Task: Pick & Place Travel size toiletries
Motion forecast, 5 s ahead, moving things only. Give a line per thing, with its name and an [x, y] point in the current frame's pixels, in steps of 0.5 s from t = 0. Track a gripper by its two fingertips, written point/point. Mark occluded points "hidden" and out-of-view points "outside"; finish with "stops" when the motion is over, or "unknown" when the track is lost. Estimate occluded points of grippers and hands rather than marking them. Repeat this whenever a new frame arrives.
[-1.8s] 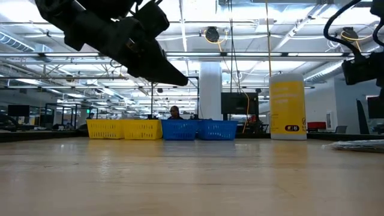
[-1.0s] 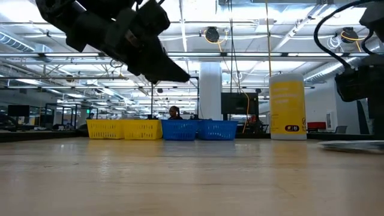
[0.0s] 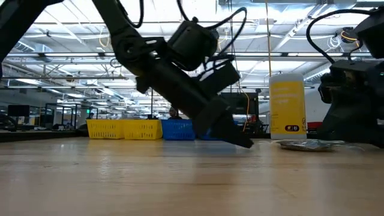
round compact in clear bag: [308, 145] [292, 144] [292, 143] [292, 127] [288, 128] [293, 133] [299, 138] [305, 144] [311, 140] [297, 136] [271, 121]
robot's left gripper: [250, 144]/[250, 144] [258, 147]/[258, 147] [261, 144]/[261, 145] [270, 115]/[270, 115] [267, 116]/[268, 116] [267, 116]/[268, 117] [266, 125]/[266, 125] [266, 130]/[266, 130] [278, 154]/[278, 154] [275, 151]/[276, 151] [236, 101]/[236, 102]
robot's right gripper: [335, 151]/[341, 159] [320, 143]/[327, 157] [313, 148]/[321, 159] [298, 127]/[302, 140] [290, 121]/[290, 131] [301, 120]/[283, 121] [309, 111]/[294, 110] [316, 119]/[323, 144] [308, 131]/[319, 153] [304, 128]/[308, 142] [288, 118]/[288, 119]

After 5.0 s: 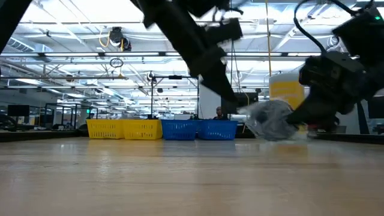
round compact in clear bag: [271, 121] [239, 86] [230, 103] [221, 117] hidden hidden hidden hidden hidden hidden hidden
robot's left gripper: [236, 101]/[236, 102] [197, 111]/[197, 111] [191, 116]/[191, 117] [194, 112]/[194, 112] [206, 98]/[206, 98] [205, 97]/[206, 97] [205, 98]/[205, 98] [203, 99]/[204, 99] [197, 109]/[197, 109] [200, 104]/[201, 104] [199, 105]/[200, 106]
robot's right gripper: [288, 118]/[288, 119] [253, 85]/[253, 84] [241, 93]/[241, 92] [233, 106]/[231, 104] [237, 105]/[231, 96] [234, 102]/[234, 100] [230, 112]/[230, 112] [221, 104]/[221, 104] [248, 67]/[248, 67] [370, 88]/[369, 88] outside

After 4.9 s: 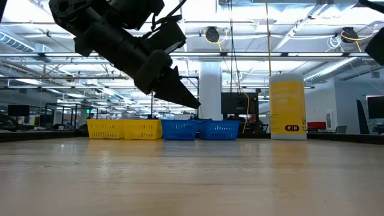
dark gray deodorant bottle: hidden hidden hidden [377, 128] [341, 134] [297, 141] [262, 139] [241, 125] [236, 55] [237, 14] [230, 8]
robot's left gripper: [200, 105]/[200, 105] [196, 110]/[196, 111] [196, 110]/[196, 110] [192, 88]/[193, 88] [174, 54]/[174, 54] [173, 60]/[173, 61] [176, 81]/[176, 82] [182, 86]/[182, 87] [191, 73]/[188, 79] outside outside
robot's right gripper: outside outside outside outside [277, 44]/[265, 56] [285, 70]/[259, 85] [304, 149]/[247, 138] [276, 142]/[248, 139] [252, 38]/[232, 52] [250, 14]/[229, 30] [236, 1]/[217, 17]

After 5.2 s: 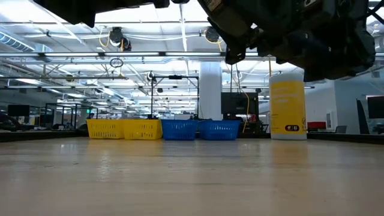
dark gray deodorant bottle: [224, 7] [217, 21] [202, 48] [186, 79] [182, 96] [182, 108] [182, 119] hidden hidden hidden hidden
robot's left gripper: outside outside outside [202, 67]/[203, 71] [183, 86]/[184, 85] [185, 108]/[187, 106] [186, 118]/[192, 115] [181, 96]/[188, 94] [181, 105]/[181, 103] [165, 105]/[167, 107] [166, 106]/[167, 109]
robot's right gripper: [229, 4]/[213, 19] [228, 3]/[211, 21] [232, 2]/[211, 23] [266, 19]/[250, 37] [273, 13]/[255, 31] [273, 12]/[255, 30] [273, 15]/[255, 33] [273, 29]/[255, 45] [264, 103]/[251, 102] [357, 135]/[343, 129] outside

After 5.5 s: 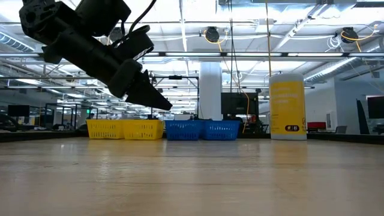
round compact in clear bag: hidden hidden hidden [277, 90] [257, 92] [237, 95] [217, 97] [208, 111] [199, 125] [190, 139] [188, 139]
robot's left gripper: [170, 104]/[172, 107] [170, 104]/[173, 105] [172, 102]/[175, 100] [193, 54]/[188, 41] [230, 72]/[232, 65] [243, 85]/[245, 83] [217, 87]/[219, 89] [205, 78]/[205, 78] [198, 103]/[198, 104] [205, 117]/[211, 125] [200, 137]/[204, 142]
robot's right gripper: outside outside outside [306, 71]/[306, 71] [265, 66]/[265, 66] [265, 67]/[265, 67] [275, 52]/[272, 57] [283, 49]/[278, 55] [289, 63]/[285, 69] [289, 52]/[284, 59] [289, 52]/[284, 59]

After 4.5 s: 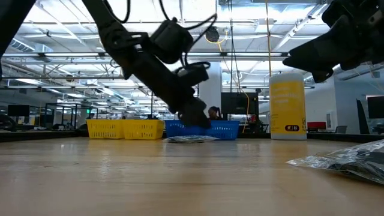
round compact in clear bag: [190, 139] [188, 139] [186, 137] [198, 119] [207, 103] [208, 100] [211, 110] [211, 119] hidden hidden hidden
robot's left gripper: [205, 117]/[211, 125] [200, 137]/[204, 142] [200, 140]/[200, 140] [211, 96]/[211, 96] [218, 81]/[218, 81] [211, 79]/[211, 79] [217, 92]/[217, 92] [209, 103]/[210, 103] [214, 98]/[218, 98] [207, 97]/[211, 97] [192, 109]/[192, 109]

